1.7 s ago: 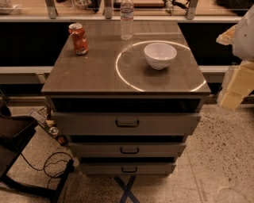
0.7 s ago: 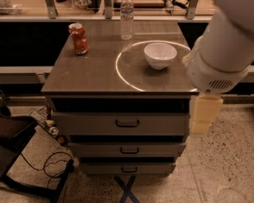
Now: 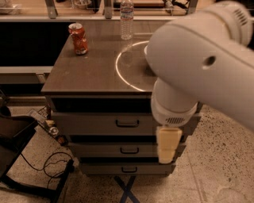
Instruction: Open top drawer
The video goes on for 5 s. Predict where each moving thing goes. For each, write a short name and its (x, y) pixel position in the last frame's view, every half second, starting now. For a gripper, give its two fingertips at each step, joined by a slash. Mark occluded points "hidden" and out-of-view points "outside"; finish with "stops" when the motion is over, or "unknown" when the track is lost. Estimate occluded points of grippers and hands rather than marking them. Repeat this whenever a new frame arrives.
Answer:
gripper with yellow fingers: (166, 162)/(159, 94) (153, 163)/(149, 100) (141, 163)/(139, 106) (130, 165)/(130, 112) (119, 169)/(121, 118) (118, 171)/(120, 122) (120, 171)/(122, 123) (122, 169)/(124, 124) (126, 167)/(127, 126) (128, 159)/(128, 129) (128, 146)/(128, 132)

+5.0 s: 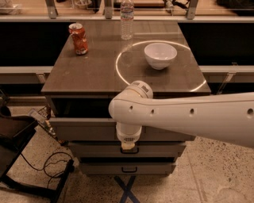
gray drawer with black handle: (127, 121) (127, 123) (127, 125) (127, 127) stops
gripper with yellow fingers: (128, 146)/(128, 132) (128, 144)/(128, 137) (128, 145)/(128, 141) (129, 147)/(129, 144) (129, 149)/(129, 146) (130, 150)/(130, 147) (131, 150)/(131, 146) (132, 150)/(131, 146) (133, 151)/(132, 146) (138, 146)/(137, 142) (151, 137)/(149, 133)

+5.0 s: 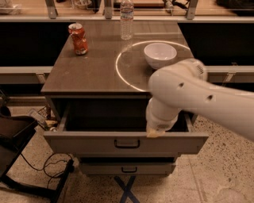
gripper with yellow fingers: (151, 137)/(149, 133) (172, 121)/(169, 117) (181, 116)/(178, 112) (184, 116)/(181, 113) (187, 117)/(184, 113) (184, 121)/(181, 117) (179, 124)/(177, 120) (176, 128)/(173, 125) (172, 132)/(170, 128) (170, 135)/(168, 132) (172, 140)/(169, 136)

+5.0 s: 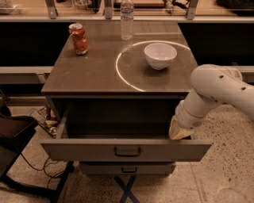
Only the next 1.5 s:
gray drawer with black handle: (127, 131) (126, 139) (126, 143) (126, 144)
gripper with yellow fingers: (172, 140)/(169, 136) (181, 157)/(178, 153) (184, 164)/(181, 160) (185, 165)/(181, 161)

